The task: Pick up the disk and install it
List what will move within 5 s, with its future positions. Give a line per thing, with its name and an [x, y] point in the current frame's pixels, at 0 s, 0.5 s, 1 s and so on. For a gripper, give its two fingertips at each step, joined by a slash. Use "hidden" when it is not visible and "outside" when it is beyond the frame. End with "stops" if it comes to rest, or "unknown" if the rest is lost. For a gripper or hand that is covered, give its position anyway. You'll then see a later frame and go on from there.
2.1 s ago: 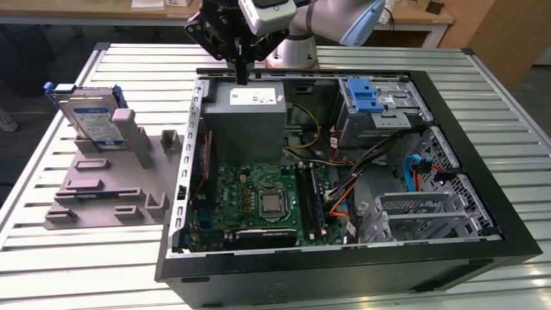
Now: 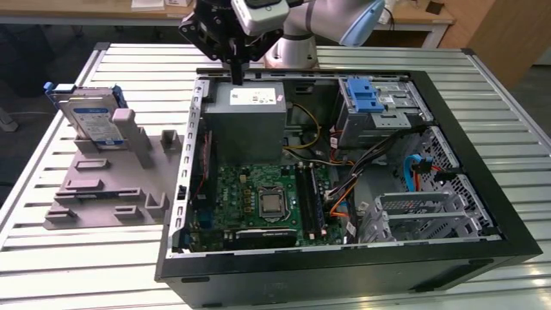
black robot gripper: [235, 84]/[240, 84] [234, 84]/[239, 84] [232, 84]/[237, 84] [230, 84]/[236, 84] [229, 84]/[234, 84] [228, 84]/[233, 84] [226, 84]/[231, 84] [224, 84]/[230, 84] [223, 84]/[228, 84] stops

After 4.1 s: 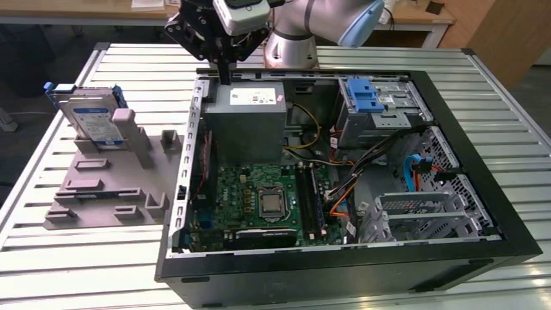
black robot gripper: [223, 84]/[228, 84] [221, 84]/[227, 84] [220, 84]/[225, 84] [218, 84]/[223, 84] [216, 84]/[221, 84] [214, 83]/[219, 83] [212, 83]/[218, 83] [211, 83]/[216, 83] [210, 83]/[215, 83] [208, 82]/[214, 82] [206, 82]/[211, 82]

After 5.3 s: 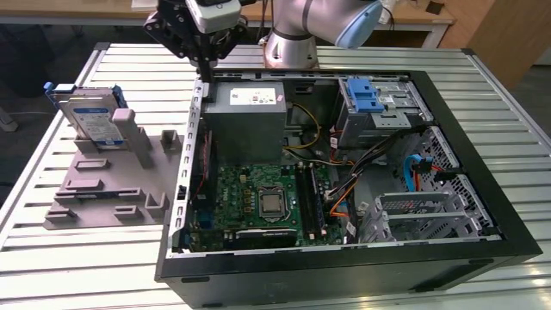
black robot gripper: [204, 82]/[209, 82] [204, 82]/[209, 82] [203, 82]/[208, 82] [201, 82]/[207, 82] [200, 82]/[205, 82] [197, 81]/[202, 81] [195, 81]/[200, 81] [188, 79]/[193, 79] [181, 77]/[186, 77] [176, 77]/[181, 77] [170, 77]/[176, 77]

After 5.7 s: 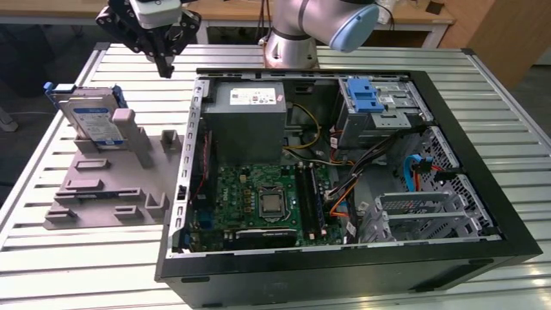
black robot gripper: [163, 77]/[168, 77] [161, 77]/[166, 77] [158, 77]/[164, 77] [155, 77]/[161, 77] [152, 77]/[158, 77] [149, 77]/[155, 77] [146, 77]/[152, 77] [144, 77]/[149, 77] [139, 76]/[144, 76] [133, 74]/[138, 74] [129, 74]/[134, 74]

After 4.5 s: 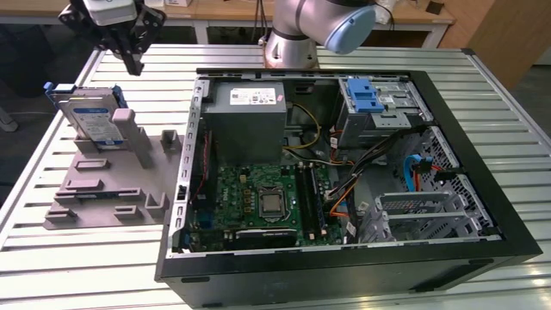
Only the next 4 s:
black robot gripper: [133, 74]/[138, 74] [129, 74]/[134, 74] [125, 73]/[130, 73] [123, 73]/[128, 73] [121, 73]/[126, 73] [118, 73]/[123, 73] [115, 73]/[121, 73] stops

